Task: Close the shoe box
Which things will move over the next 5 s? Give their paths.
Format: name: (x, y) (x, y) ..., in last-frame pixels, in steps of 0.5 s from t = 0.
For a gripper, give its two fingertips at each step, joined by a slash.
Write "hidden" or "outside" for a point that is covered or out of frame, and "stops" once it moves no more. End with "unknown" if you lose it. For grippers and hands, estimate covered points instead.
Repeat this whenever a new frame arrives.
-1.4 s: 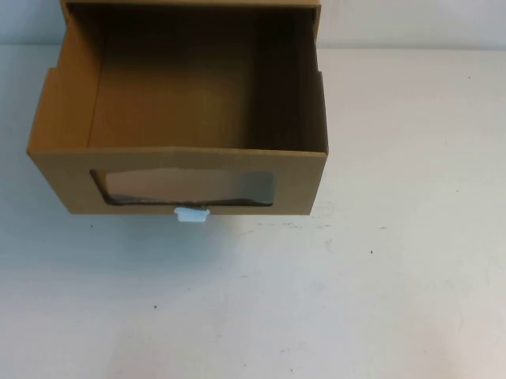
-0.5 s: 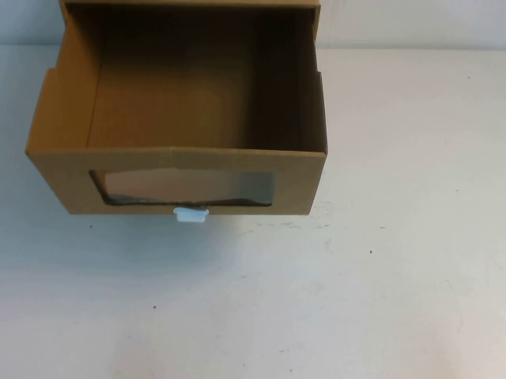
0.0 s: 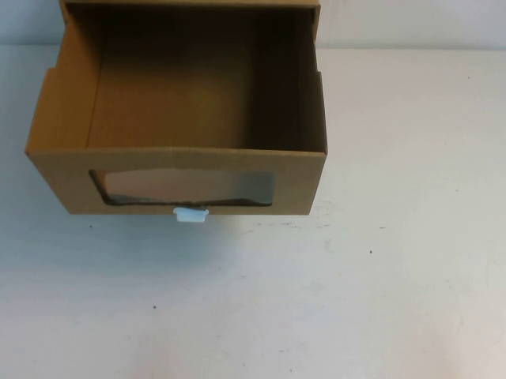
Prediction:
black robot gripper: outside outside outside outside outside outside outside outside outside (224, 197)/(230, 218) (184, 173)/(188, 188)

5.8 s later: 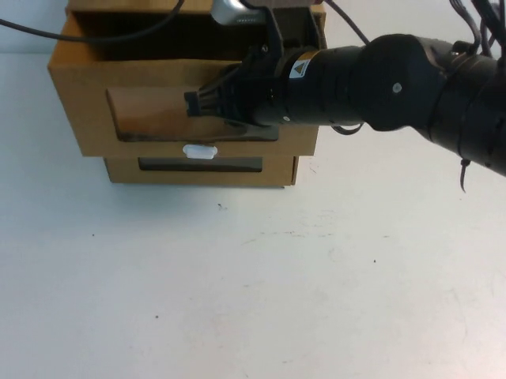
brown cardboard shoe box drawer: (190, 86) (191, 79) (193, 77) (199, 66) (204, 56) (200, 60) (195, 54) stops
black robot gripper: (187, 98)/(190, 110) (177, 76)/(179, 89) (168, 58)/(171, 71) (175, 43)/(176, 56) (175, 30)/(176, 41) (174, 27)/(176, 38) (202, 14)/(206, 29) outside outside outside outside

